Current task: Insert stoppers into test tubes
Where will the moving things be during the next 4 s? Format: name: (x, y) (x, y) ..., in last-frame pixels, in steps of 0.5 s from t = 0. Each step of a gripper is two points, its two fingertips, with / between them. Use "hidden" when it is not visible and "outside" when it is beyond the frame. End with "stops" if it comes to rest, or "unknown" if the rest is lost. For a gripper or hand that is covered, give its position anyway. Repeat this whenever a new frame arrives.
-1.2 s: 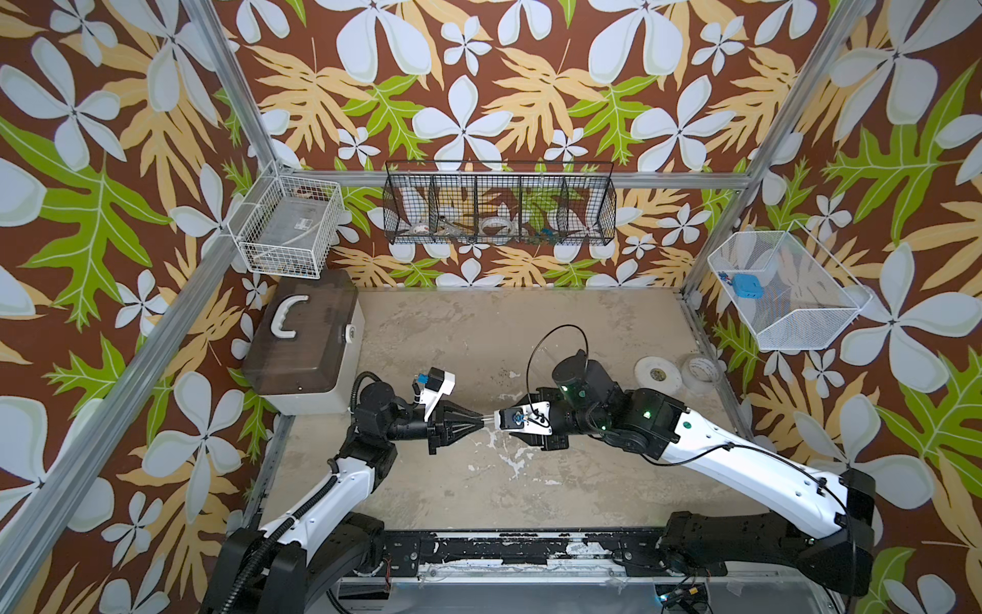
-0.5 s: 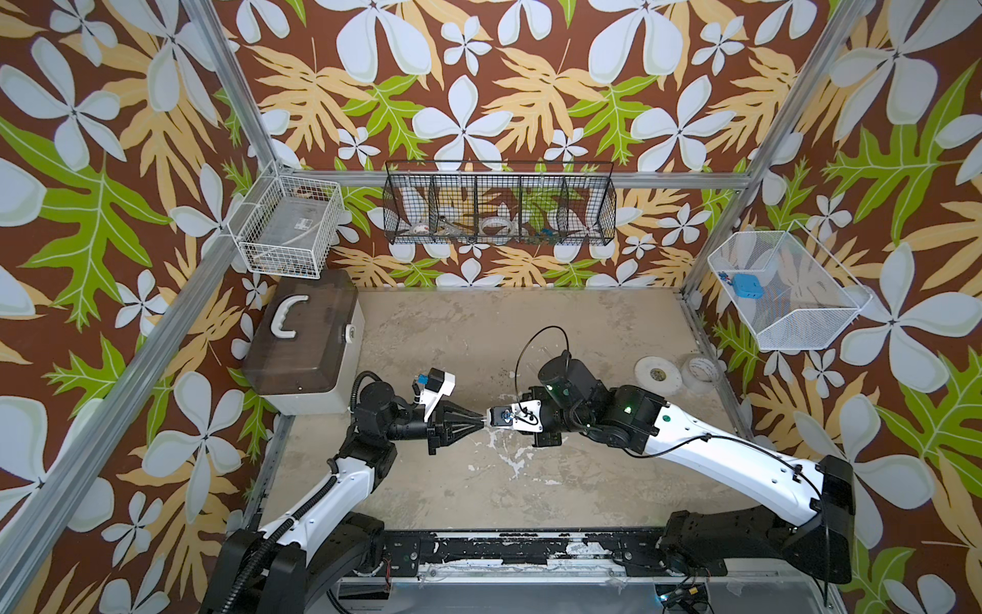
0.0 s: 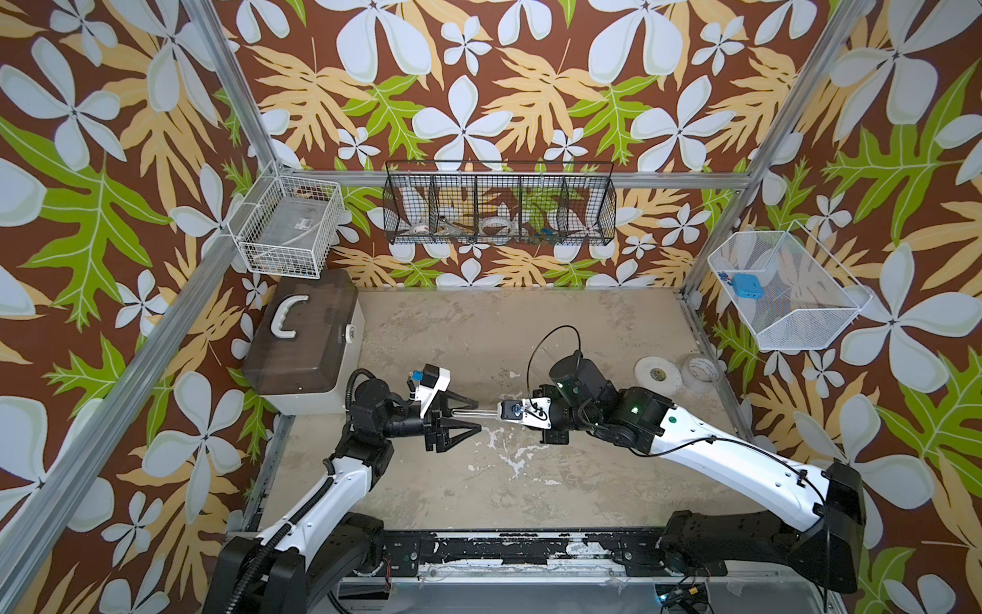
clear test tube: (480, 414) (509, 406) (516, 399) stops
robot's left gripper: (477, 404)/(480, 427) (436, 357)/(462, 381) (407, 364)/(442, 380) (405, 363)/(441, 379) (405, 362)/(441, 378) (390, 368)/(428, 376) (396, 382)/(432, 393) (377, 378)/(416, 380) (367, 377)/(406, 372)
robot's right gripper: (517, 419)/(517, 413) (536, 422)/(538, 418) (532, 416)/(535, 413) (530, 421)/(533, 419) (530, 423)/(538, 417) (555, 392)/(578, 380) (615, 380)/(654, 378) (626, 382)/(665, 383) (630, 371)/(669, 373)

